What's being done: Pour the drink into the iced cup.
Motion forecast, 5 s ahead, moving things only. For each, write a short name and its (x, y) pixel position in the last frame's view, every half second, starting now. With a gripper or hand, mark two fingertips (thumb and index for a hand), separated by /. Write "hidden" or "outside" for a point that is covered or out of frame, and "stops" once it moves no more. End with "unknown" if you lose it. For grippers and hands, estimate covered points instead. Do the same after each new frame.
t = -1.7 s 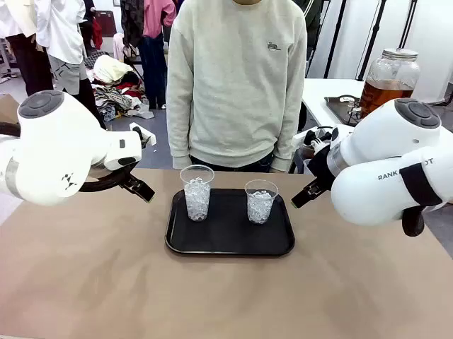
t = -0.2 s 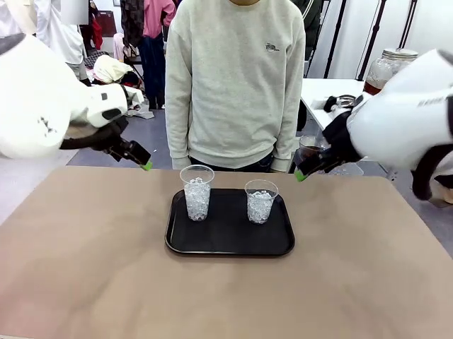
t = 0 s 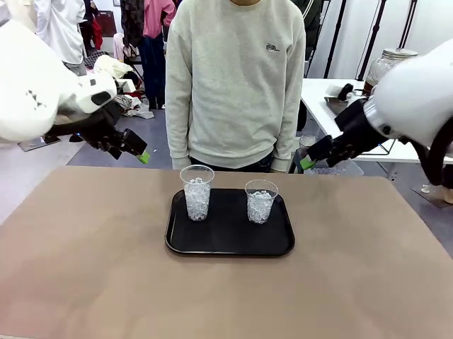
hand on the left: outside outside outside outside outside outside outside (196, 180)/(192, 188) (196, 168)/(193, 178) (196, 147)/(195, 162) (196, 126)/(197, 145)
robot's left gripper: (145, 160)/(121, 155) (142, 158)/(121, 162) (141, 159)/(120, 163) (139, 148)/(120, 164) (135, 140)/(123, 165) (132, 142)/(125, 170) stops
robot's right gripper: (327, 165)/(303, 167) (331, 165)/(311, 157) (332, 166)/(311, 158) (337, 162)/(321, 141) (337, 158)/(331, 127) (334, 167)/(329, 134) stops

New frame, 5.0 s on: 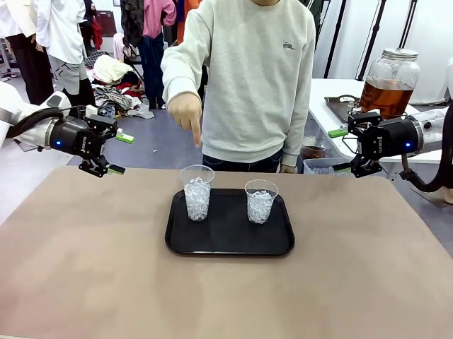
hand on the left: (196, 126)/(197, 145) (198, 134)/(199, 154) (200, 142)/(200, 162) (197, 143)/(197, 163) (195, 142)/(196, 162) (195, 142)/(195, 162) (195, 141)/(196, 162) (193, 138)/(195, 158) stops
robot's left gripper: (132, 143)/(125, 171) (132, 143)/(125, 171) (132, 143)/(125, 171) (132, 142)/(125, 170) (131, 147)/(130, 164) (132, 159)/(132, 167) (132, 157)/(134, 164) (140, 171)/(146, 162) (155, 177)/(157, 163) (158, 179)/(159, 164) (159, 184)/(161, 168)

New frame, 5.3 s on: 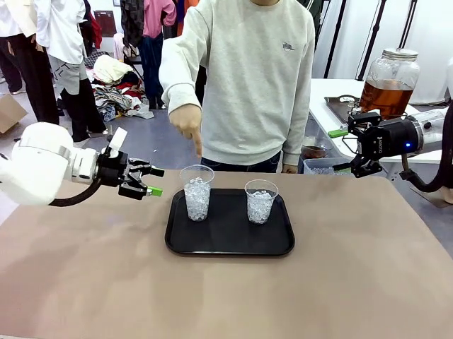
hand on the left: (196, 135)/(200, 156) (194, 118)/(193, 129) (197, 148)/(194, 154) (201, 168)/(197, 174) stops
robot's left gripper: (162, 193)/(165, 175) (166, 199)/(170, 180) (168, 203)/(173, 184) (176, 202)/(180, 184) (181, 203)/(185, 185) (184, 204)/(188, 186) (192, 204)/(195, 186) (198, 205)/(200, 187) (203, 207)/(205, 189) (205, 206)/(207, 191) (209, 203)/(210, 192)

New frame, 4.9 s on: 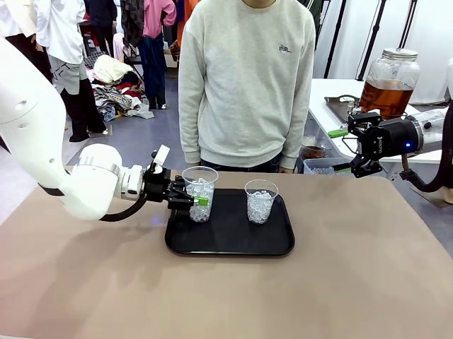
tall clear plastic cup with ice: (200, 194) (207, 172) (213, 149) stops
hand on the left: (200, 170)/(196, 177) (200, 167)/(197, 174) (201, 165)/(197, 171) (214, 106)/(213, 115) (227, 90)/(196, 69) (230, 108)/(200, 92) (232, 126)/(204, 116) (234, 133)/(205, 125) stops
robot's left gripper: (209, 204)/(210, 193) (211, 181)/(211, 172) (223, 157)/(221, 149) stops

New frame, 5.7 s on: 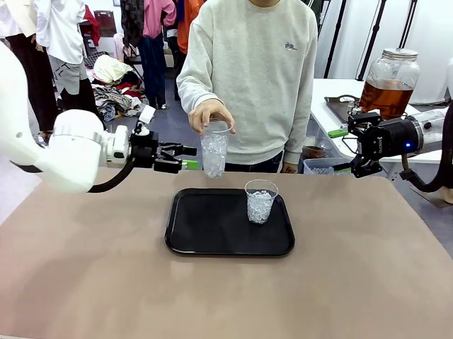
tall clear plastic cup with ice: (214, 148) (214, 147) (212, 149) (241, 139) (270, 130) (304, 124) (324, 128) (330, 130) stops
hand on the left: (234, 132)/(206, 125) (234, 132)/(205, 125) (232, 133)/(203, 128) (260, 124)/(239, 124) (287, 114)/(274, 119) (322, 104)/(321, 111) (350, 99)/(353, 103) (355, 100)/(360, 101) (356, 100)/(362, 98) stops
hand on the right: (281, 175)/(284, 183) (283, 175)/(285, 183) (280, 175)/(283, 183) (284, 150)/(286, 161) (288, 125)/(288, 139) (302, 113)/(306, 122) (327, 119)/(330, 127) (334, 122)/(337, 129) stops
robot's left gripper: (196, 167)/(197, 154) (164, 179)/(169, 163) (155, 186)/(160, 168) stops

